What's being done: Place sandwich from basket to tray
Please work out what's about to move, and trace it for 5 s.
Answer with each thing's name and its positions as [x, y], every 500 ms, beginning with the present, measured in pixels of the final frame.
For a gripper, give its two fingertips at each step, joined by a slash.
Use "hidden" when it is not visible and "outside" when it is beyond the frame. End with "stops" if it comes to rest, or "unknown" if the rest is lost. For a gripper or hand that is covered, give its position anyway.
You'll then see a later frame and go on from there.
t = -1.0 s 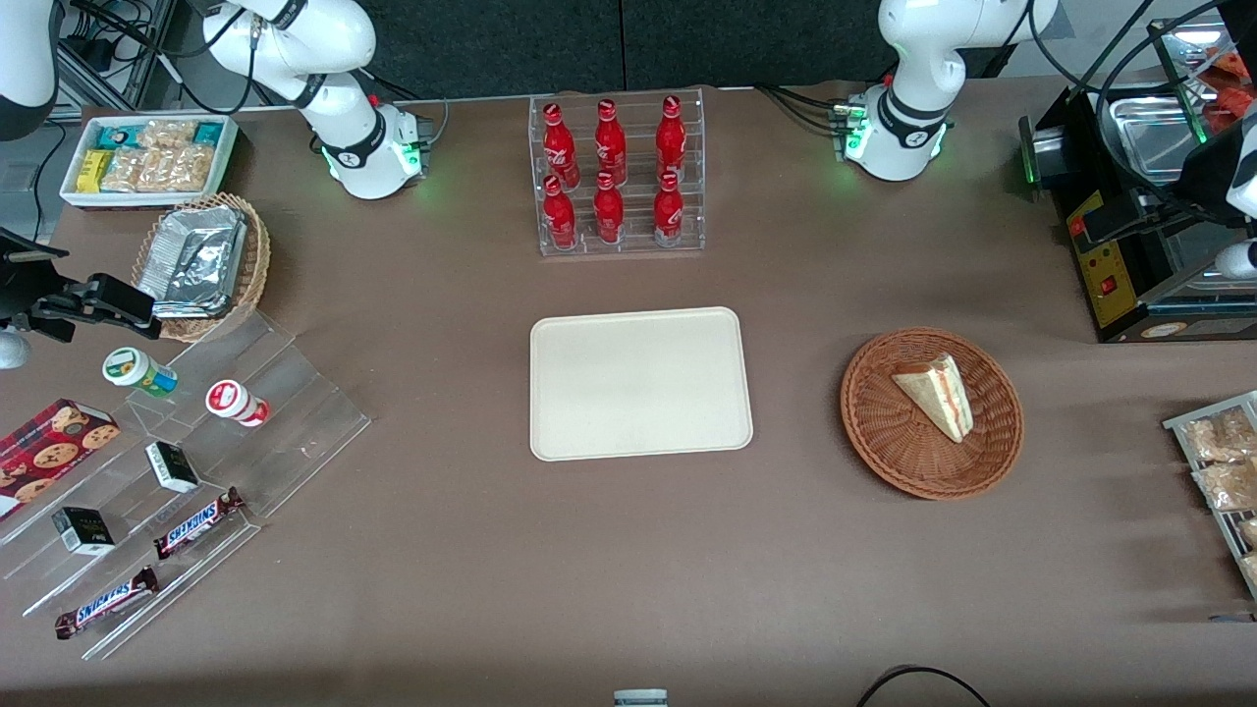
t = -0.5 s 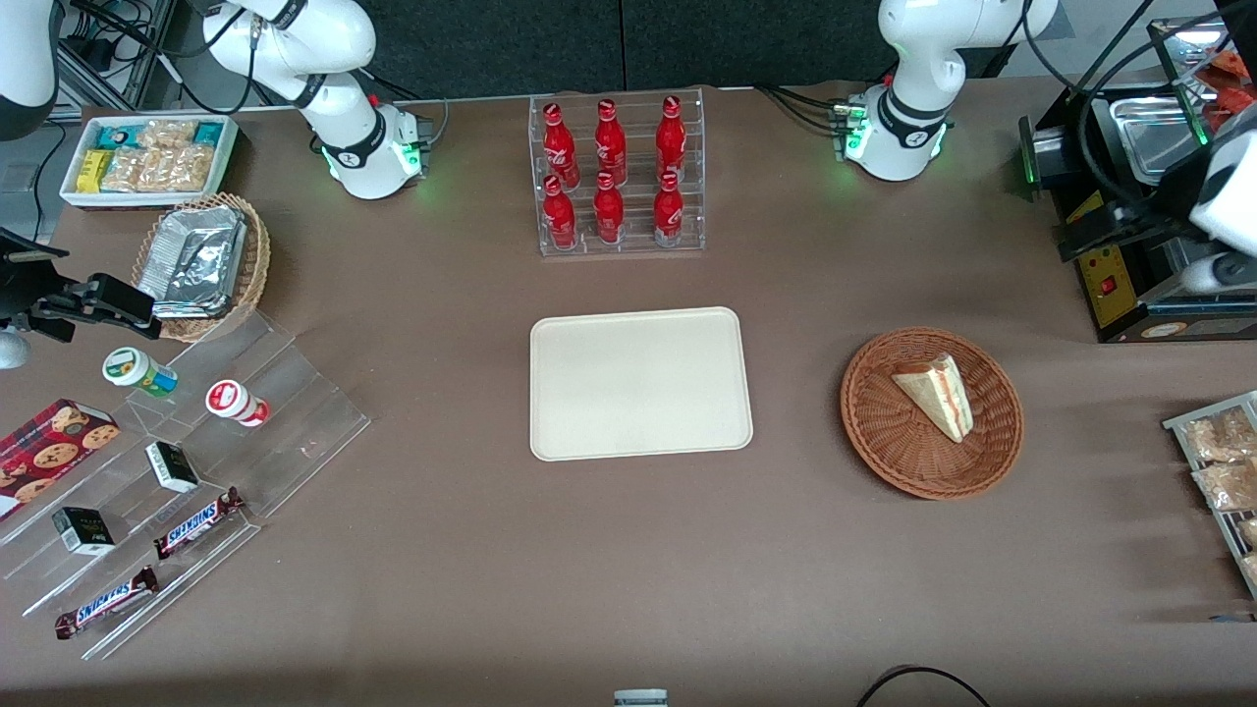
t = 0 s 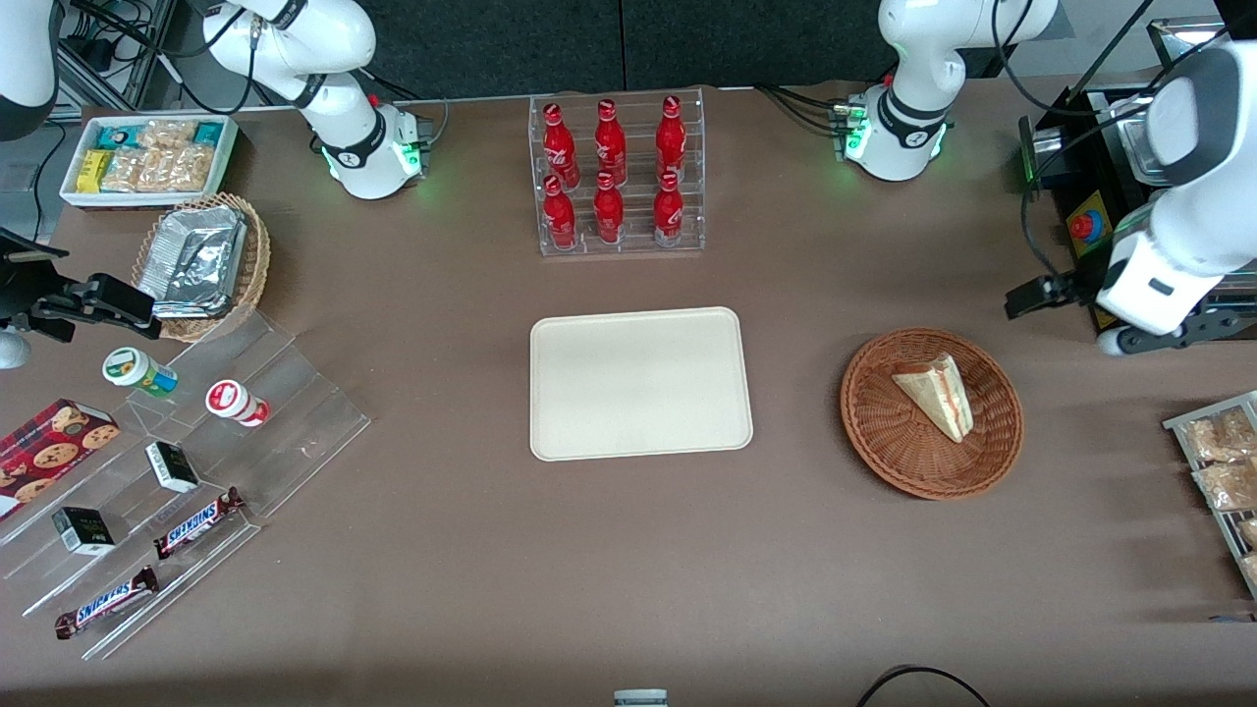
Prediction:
triangular sandwich: [937, 395] [937, 395] [937, 395] [937, 395] [937, 395] [940, 394] [935, 389] [851, 378] [730, 374] [658, 378] [643, 382]
gripper: [1011, 313]/[1075, 299] [968, 365]/[1017, 339] [938, 389]/[979, 359] [922, 391]/[962, 363] [928, 390]/[949, 375] [936, 386]/[943, 381] [953, 374]/[961, 369] [847, 354]/[856, 351] [723, 352]/[732, 351] [651, 352]/[660, 352] [644, 361]/[652, 362]

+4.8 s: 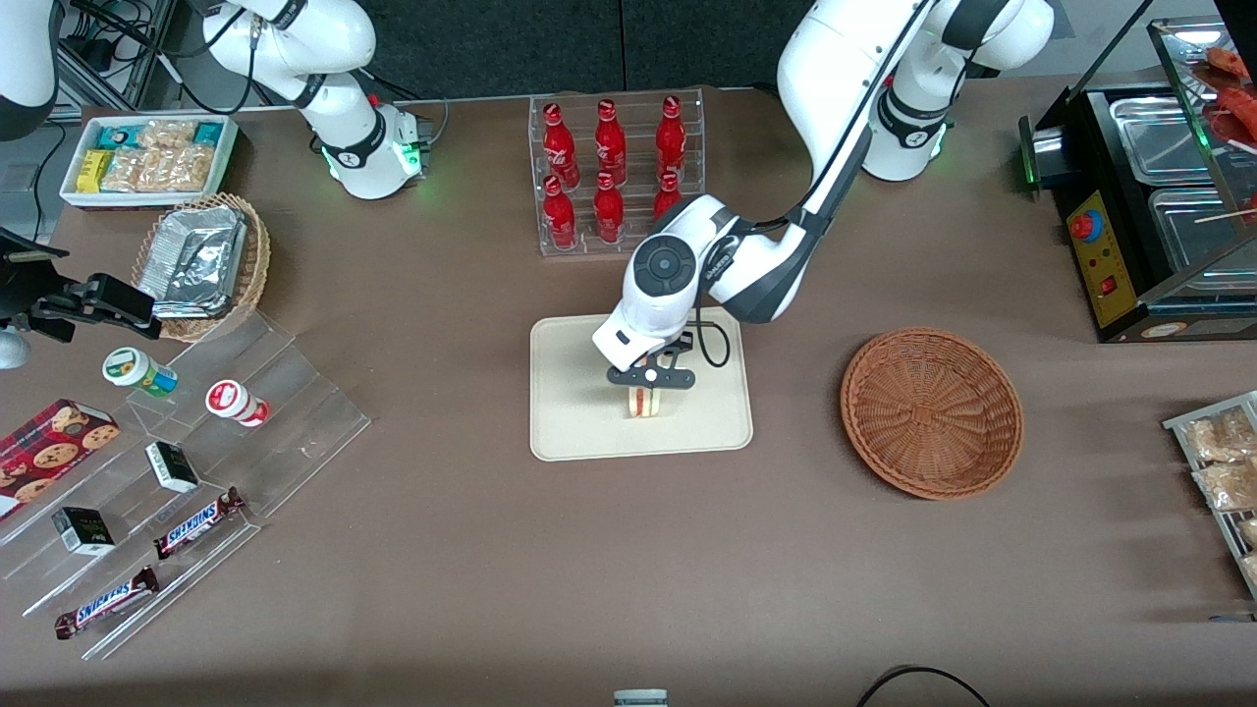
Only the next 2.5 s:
gripper: [642, 356]/[651, 356] [643, 368]/[651, 368] [632, 369]/[661, 369] [615, 367]/[668, 367] [636, 352]/[692, 355] [718, 360]/[782, 363]

